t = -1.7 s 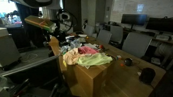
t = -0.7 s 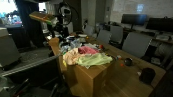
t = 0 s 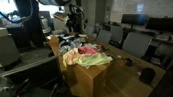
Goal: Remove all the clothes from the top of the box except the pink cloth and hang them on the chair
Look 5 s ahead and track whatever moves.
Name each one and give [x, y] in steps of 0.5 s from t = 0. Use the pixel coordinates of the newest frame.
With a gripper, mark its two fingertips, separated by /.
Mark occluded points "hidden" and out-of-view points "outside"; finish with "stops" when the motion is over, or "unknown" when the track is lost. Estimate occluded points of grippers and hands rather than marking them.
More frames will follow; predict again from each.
gripper: [77, 36]/[71, 33] [84, 39]/[80, 35] [91, 46]/[87, 43] [88, 50]/[85, 47] [86, 56]/[83, 52] [87, 59]/[84, 56] [86, 59]/[84, 55] [86, 59]/[84, 55] [86, 61]/[83, 58] [85, 61]/[83, 58] [84, 60]/[83, 60]

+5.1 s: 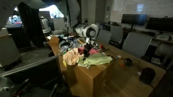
light green cloth: [94, 60] [94, 58] [89, 52] [84, 45] [79, 39] [75, 33] [69, 37] [60, 47] [54, 54] [50, 54] [46, 51]
peach cloth: [72, 57] [73, 55] [71, 50] [69, 45] [67, 47] [65, 50] [59, 60] [52, 63] [46, 68] [45, 67] [42, 65]
gripper: [84, 60]/[84, 60] [86, 55]/[86, 54] [85, 46]/[85, 45] [78, 35]/[77, 34] [73, 24]/[72, 24] [70, 21]/[68, 20] [62, 25]/[60, 24] [52, 34]/[50, 34] [46, 41]/[43, 42] [42, 41]/[39, 42] [38, 39]/[36, 39]

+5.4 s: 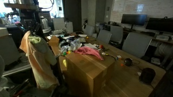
light green cloth: [42, 49] [41, 52] [40, 54] [40, 55] [41, 55] [41, 54] [41, 53] [40, 51] [36, 50] [32, 49] [30, 49]
peach cloth: [38, 63] [36, 64] [33, 66] [32, 66] [33, 66] [33, 67] [34, 67] [34, 67] [34, 66] [32, 66] [30, 65]
gripper: [34, 38]/[32, 38] [29, 39]/[27, 39] [29, 43]/[27, 43] [31, 48]/[29, 48] [33, 46]/[31, 46] [35, 45]/[34, 44] [36, 44]/[35, 44] [33, 43]/[32, 43] [29, 42]/[28, 42] [26, 42]/[24, 42] [22, 41]/[21, 41]

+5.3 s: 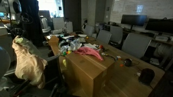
light green cloth: [29, 49] [33, 49] [37, 50] [41, 51] [45, 52] [47, 53] [48, 54] [48, 56] [49, 56] [46, 57] [45, 57]
peach cloth: [29, 64] [30, 65] [31, 66] [31, 67] [32, 67] [32, 67] [32, 68] [32, 68] [32, 68] [31, 68] [30, 69]
gripper: [21, 40]/[20, 40] [28, 40]/[27, 40] [34, 41]/[33, 41] [38, 44]/[37, 43] [44, 46]/[43, 46] [45, 48]/[44, 47] [47, 49]/[45, 49] [49, 52]/[48, 52] [50, 52]/[49, 52] [45, 52]/[44, 53] [42, 53]/[40, 53]

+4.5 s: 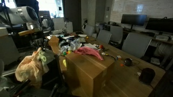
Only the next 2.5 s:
gripper: [45, 52]/[43, 53] [42, 53]/[40, 53] [45, 51]/[38, 52] [49, 48]/[39, 49] [56, 41]/[47, 40] [62, 44]/[55, 39]

